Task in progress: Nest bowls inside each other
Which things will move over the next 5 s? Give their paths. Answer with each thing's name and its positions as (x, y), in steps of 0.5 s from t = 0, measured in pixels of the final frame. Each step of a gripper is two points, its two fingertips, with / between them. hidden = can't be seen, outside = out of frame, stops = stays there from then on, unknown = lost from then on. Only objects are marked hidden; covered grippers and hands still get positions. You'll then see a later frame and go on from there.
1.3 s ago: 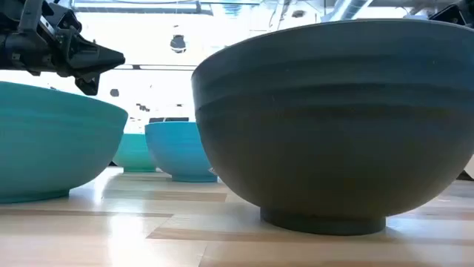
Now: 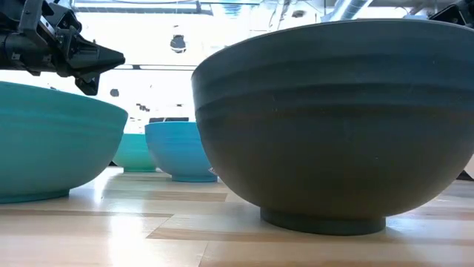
robot's right gripper: (406, 58)/(387, 68) (406, 58)/(387, 68) (406, 58)/(387, 68) (406, 58)/(387, 68) (406, 58)/(387, 68) (406, 58)/(387, 68) (406, 59)/(387, 68) (406, 59)/(387, 68) (405, 58)/(387, 67) (402, 48)/(388, 69) (388, 44)/(381, 68)

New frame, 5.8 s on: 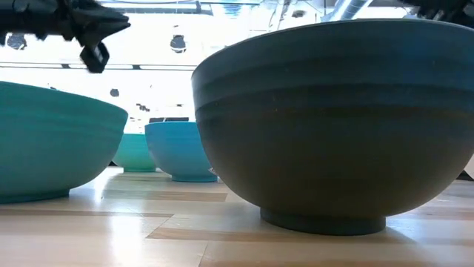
robot's left gripper: (132, 23)/(131, 19) outside outside outside outside (209, 7)/(210, 5) (212, 3)/(213, 1) stops
robot's right gripper: outside/(379, 19) outside outside (351, 41)/(345, 49) (346, 96)/(343, 100) (342, 127)/(339, 129) (337, 139)/(335, 140) (337, 137)/(335, 140) (332, 143)/(330, 146) (330, 153)/(328, 154) (324, 152)/(324, 152)

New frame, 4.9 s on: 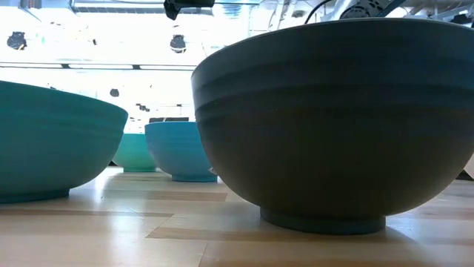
blue bowl: (195, 151) (195, 151) (195, 151) (195, 151) (183, 151) (150, 149) (150, 149) (153, 149) (168, 150) (192, 151) (210, 153)
dark gray bowl: hidden hidden hidden hidden hidden (224, 73) (191, 74) (170, 92) (173, 109) (190, 125) (208, 133)
robot's left gripper: (214, 3)/(214, 2) (213, 4)/(213, 2) (208, 2)/outside outside outside outside outside outside outside stops
robot's right gripper: (326, 152)/(326, 152) (308, 139)/(308, 139) (272, 86)/(272, 86) (264, 73)/(264, 73) (243, 92)/(243, 92) (218, 52)/(218, 53) (181, 51)/(182, 52) (160, 64)/(161, 64) (154, 81)/(154, 82) (186, 122)/(186, 122) (211, 129)/(211, 129)

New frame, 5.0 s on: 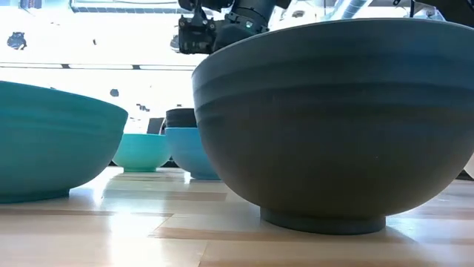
blue bowl: (210, 153) (220, 152) stops
dark gray bowl: (208, 133) (220, 133) stops
robot's left gripper: outside outside outside outside outside outside (175, 27)/(175, 25) (171, 71)/(172, 70) (163, 106)/(164, 104) (154, 117)/(155, 116) (164, 134)/(165, 134)
robot's right gripper: (211, 129)/(211, 129) (221, 121)/(219, 122) (238, 93)/(235, 97) (229, 30)/(225, 38) outside outside outside outside outside stops

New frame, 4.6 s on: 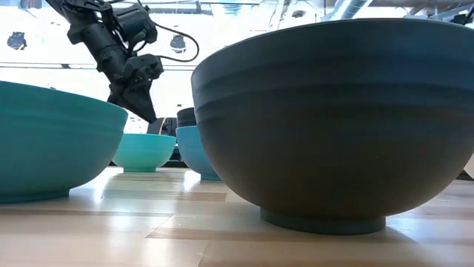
teal green bowl: (140, 152) (139, 152) (139, 152) (139, 152) (139, 152) (141, 152) (151, 137) (173, 73) (198, 45) (217, 45) (220, 65)
robot's left gripper: (155, 121)/(156, 120) (164, 135)/(165, 134) (164, 135)/(164, 135) (180, 112)/(180, 111) (157, 120)/(159, 117) (155, 146)/(158, 145) (161, 136)/(161, 136) (174, 57)/(174, 57) (205, 19)/(205, 19) (228, 15)/(228, 15) (236, 44)/(236, 44)
robot's right gripper: outside outside outside outside outside outside outside outside outside outside (328, 7)/(325, 13)

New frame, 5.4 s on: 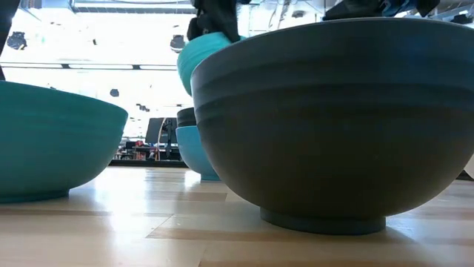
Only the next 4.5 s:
teal green bowl: (217, 66) (217, 90) (222, 107) (225, 118) (226, 122) stops
robot's left gripper: (235, 43)/(235, 43) (231, 69)/(231, 69) (244, 85)/(244, 85) (241, 107)/(242, 107) (250, 105)/(255, 99) (272, 62)/(278, 53) outside outside outside outside
robot's right gripper: (326, 15)/(323, 20) (327, 9)/(324, 15) (326, 9)/(323, 15) (326, 9)/(323, 15) (327, 10)/(324, 15) (341, 10)/(336, 17) outside/(378, 7) (421, 13)/(414, 21) (442, 23)/(433, 32) outside

